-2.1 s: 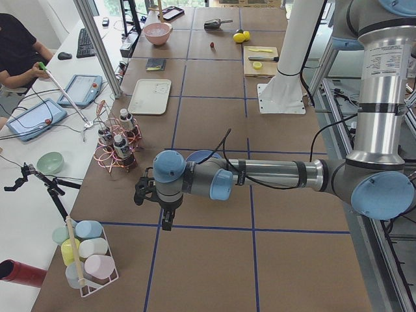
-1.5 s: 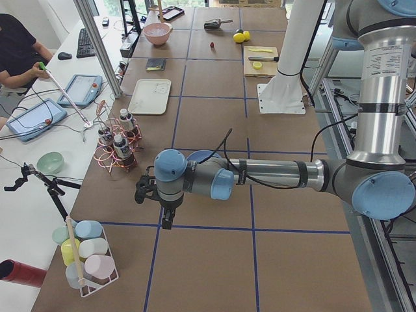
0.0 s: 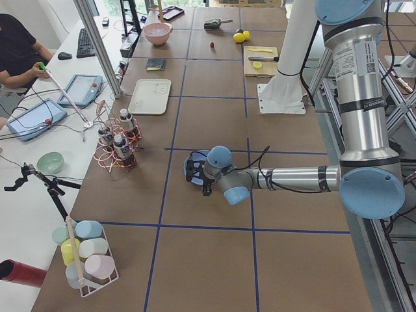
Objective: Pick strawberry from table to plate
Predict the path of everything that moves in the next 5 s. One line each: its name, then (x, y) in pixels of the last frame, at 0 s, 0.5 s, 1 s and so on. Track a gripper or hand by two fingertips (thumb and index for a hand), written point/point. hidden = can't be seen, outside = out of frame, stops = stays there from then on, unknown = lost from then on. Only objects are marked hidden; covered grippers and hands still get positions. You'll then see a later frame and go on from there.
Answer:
blue plate: (204, 168) (204, 168) (204, 168) (204, 168) (206, 165) (201, 146) (190, 112) (195, 100) (206, 93) stops
robot's left gripper: (204, 192)/(205, 175) (204, 190)/(205, 177) (203, 192)/(204, 181) (204, 191)/(205, 183) (205, 185)/(205, 183) (199, 169)/(199, 168) (188, 126)/(188, 125) (204, 99)/(203, 98) (212, 101)/(212, 101) (215, 106)/(212, 99) (213, 103)/(209, 90)
robot's right gripper: (205, 3)/outside (203, 3)/outside (203, 2)/outside (203, 2)/outside (203, 2)/outside (202, 2)/outside (201, 3)/outside (200, 7)/(201, 3) (200, 7)/(201, 4) (200, 8)/(201, 5) (201, 15)/(201, 11)

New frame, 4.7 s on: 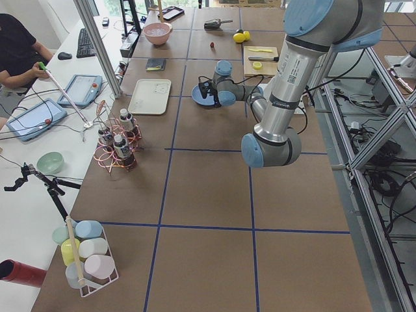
red strawberry: (212, 45) hidden hidden (212, 45) (212, 45) (212, 45) (212, 45) (211, 45) (208, 46) (204, 47) (204, 61)
robot's left gripper: (215, 106)/(212, 98) (210, 101)/(206, 88) (195, 100)/(192, 87) (190, 100)/(188, 87) (190, 102)/(188, 89) (190, 103)/(188, 89) (190, 103)/(188, 89) (190, 102)/(188, 89) (188, 103)/(186, 89) (183, 114)/(183, 101) (177, 129)/(181, 116)
robot's right gripper: (200, 9)/(201, 5) (201, 20)/(202, 15) (206, 34)/(207, 28) (210, 43)/(211, 37) (210, 47)/(211, 41) (210, 47)/(210, 43) (211, 47)/(211, 43) (211, 47)/(211, 44) (210, 46)/(210, 44) (204, 46)/(204, 44) (202, 62)/(203, 60)

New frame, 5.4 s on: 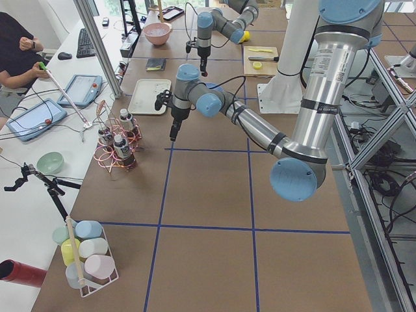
red strawberry: (205, 74) (206, 81) (208, 87) (209, 93) stops
human hand on the right: (22, 39)/(20, 44) (15, 32)/(13, 36) (8, 25)/(6, 28) (4, 21)/(2, 24) (15, 30)/(12, 35) (26, 40)/(23, 46) outside outside outside outside outside
robot's left gripper: (173, 141)/(178, 128) (170, 151)/(176, 138) (169, 153)/(176, 140) (167, 155)/(174, 142) (167, 156)/(174, 143) (160, 167)/(167, 152) (153, 190)/(164, 173) (159, 202)/(170, 183) (161, 205)/(172, 186) (162, 206)/(173, 187) (164, 208)/(175, 189)
robot's right gripper: (203, 77)/(204, 74) (205, 91)/(205, 88) (208, 95)/(208, 92) (207, 96)/(208, 90) (201, 84)/(203, 76) (195, 56)/(197, 49) (193, 31)/(192, 24) (195, 16)/(194, 9) (201, 11)/(201, 6) (202, 14)/(202, 9) (201, 8)/(201, 4)

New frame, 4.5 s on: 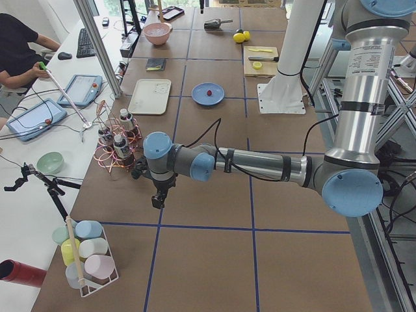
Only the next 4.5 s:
robot's left gripper: (162, 206)/(173, 187) (165, 208)/(175, 189) (165, 210)/(175, 191) (163, 213)/(173, 193) (163, 218)/(172, 197) (167, 231)/(174, 208) (176, 238)/(182, 214) stops
robot's right gripper: (202, 14)/(202, 9) (201, 8)/(201, 4) (203, 6)/(204, 1) (208, 5)/(209, 2) (209, 4)/(210, 0) (208, 4)/outside stops

